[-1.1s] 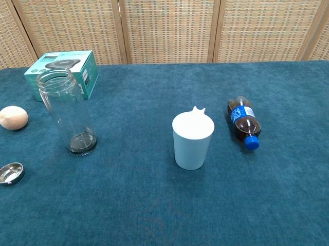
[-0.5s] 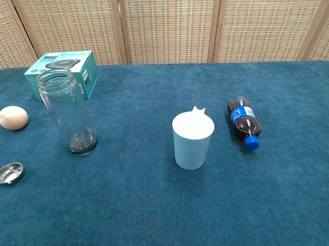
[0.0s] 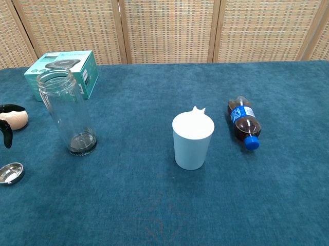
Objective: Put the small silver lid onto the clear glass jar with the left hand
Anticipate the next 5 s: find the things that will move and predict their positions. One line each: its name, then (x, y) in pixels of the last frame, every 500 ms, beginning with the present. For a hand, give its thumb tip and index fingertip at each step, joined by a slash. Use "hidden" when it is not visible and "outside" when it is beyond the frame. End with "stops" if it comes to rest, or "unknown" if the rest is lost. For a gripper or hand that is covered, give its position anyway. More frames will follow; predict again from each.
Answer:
small silver lid: (11, 174) (11, 174) (11, 174) (11, 172) (7, 146) (14, 96) (46, 63) (52, 67) (55, 75) (56, 79) (58, 85)
left robot hand: (0, 158)/(8, 148) (2, 167)/(10, 158) (6, 171)/(11, 164) (8, 170)/(10, 165) (5, 138)/(6, 135) (12, 84)/(12, 80) (42, 53)/(42, 50) (49, 57)/(49, 54) (53, 65)/(58, 56) (53, 67)/(81, 30) (48, 72)/(77, 15)

